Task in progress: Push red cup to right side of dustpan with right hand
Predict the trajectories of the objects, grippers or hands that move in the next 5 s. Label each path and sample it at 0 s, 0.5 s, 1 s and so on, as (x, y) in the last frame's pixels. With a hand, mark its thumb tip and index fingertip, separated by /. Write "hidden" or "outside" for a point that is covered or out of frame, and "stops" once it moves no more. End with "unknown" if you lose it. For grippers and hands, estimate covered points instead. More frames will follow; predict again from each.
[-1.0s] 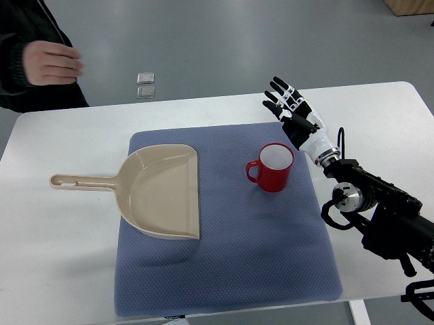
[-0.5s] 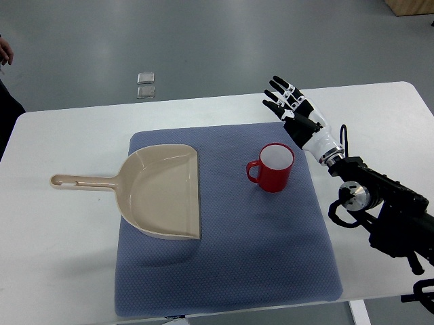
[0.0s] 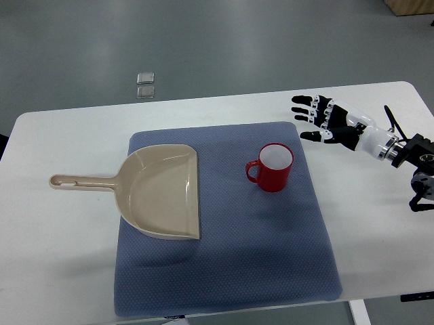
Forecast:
red cup: (273, 168) (273, 168) (273, 168) (269, 169) (258, 172) (239, 176) (226, 180) (214, 183) (214, 183) (213, 184) (223, 185)
right robot hand: (300, 135)/(292, 100) (299, 172)/(285, 135) (280, 176)/(269, 139) (263, 180)/(254, 143) (247, 183)/(239, 145) (228, 185)/(220, 147) (214, 187)/(207, 149) (204, 190)/(196, 151) (203, 190)/(196, 150) (201, 186)/(193, 146) (210, 175)/(203, 135)

